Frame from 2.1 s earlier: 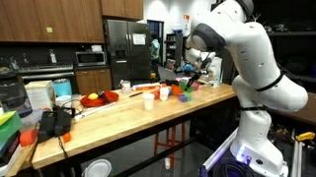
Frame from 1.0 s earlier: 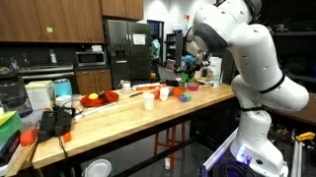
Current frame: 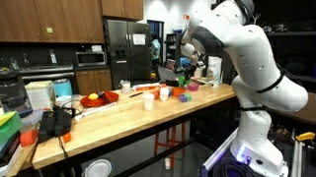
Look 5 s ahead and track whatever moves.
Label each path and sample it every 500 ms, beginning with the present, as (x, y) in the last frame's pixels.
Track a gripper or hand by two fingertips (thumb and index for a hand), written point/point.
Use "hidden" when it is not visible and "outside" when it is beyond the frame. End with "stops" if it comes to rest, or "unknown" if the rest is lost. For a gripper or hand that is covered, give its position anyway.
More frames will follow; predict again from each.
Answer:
green bowl: (184, 81) (190, 87) (191, 89) (192, 91) stops
gripper: (184, 84)/(184, 83) (190, 86)/(191, 84) (198, 98)/(202, 94) (199, 99)/(205, 95) (202, 99)/(209, 95) (203, 94)/(209, 89) (204, 85)/(210, 79) (196, 88)/(202, 83) (194, 92)/(199, 88) (193, 94)/(197, 90) (192, 95)/(196, 92)

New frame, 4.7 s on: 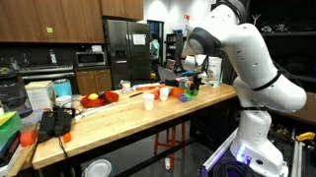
green bowl: (192, 91) (195, 90) (198, 90) (198, 79) (190, 71) (187, 69) (183, 68) (175, 71) (172, 76) (173, 72) (170, 78)
gripper: (192, 94)/(197, 90) (193, 95)/(195, 93) (196, 92)/(196, 92) (195, 82)/(196, 82) (188, 74)/(188, 74) (188, 74)/(188, 74) (183, 71)/(183, 71) (176, 74)/(176, 73) (173, 80)/(173, 80) (174, 76)/(174, 76) (170, 77)/(170, 77)

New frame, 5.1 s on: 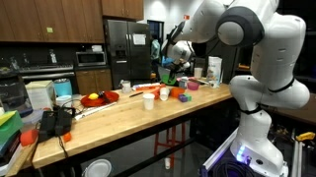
green bowl: (169, 80) (172, 86) (177, 87) (183, 88) (185, 83) (183, 80) (179, 84) (176, 86) stops
gripper: (169, 81)/(169, 81) (171, 89)/(171, 89) (176, 89)/(176, 89) (181, 91)/(182, 91) (188, 86)/(188, 86) (183, 82)/(183, 82) (178, 86)/(178, 86) (175, 88)/(175, 88) (173, 88)/(173, 86) (173, 88)/(173, 84) (172, 86)/(173, 82)

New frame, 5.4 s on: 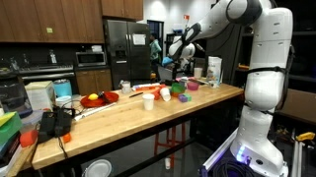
human hand on the right: outside outside outside outside (82, 74)/(83, 77) (126, 69)/(127, 71) (159, 65)/(160, 67) outside outside outside outside
gripper: (173, 84)/(173, 79) (175, 79)/(174, 74) (176, 67)/(172, 61) (171, 58)/(165, 50) (169, 57)/(161, 49) (176, 55)/(168, 47) (180, 56)/(171, 48) (167, 46)/(157, 40) (148, 44)/(138, 39) (137, 46)/(126, 41) (147, 29)/(137, 24)

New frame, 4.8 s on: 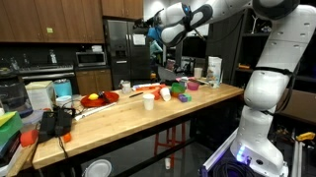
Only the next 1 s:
gripper: (142, 36)/(132, 31) (151, 25)/(141, 20) (155, 19)/(144, 13)

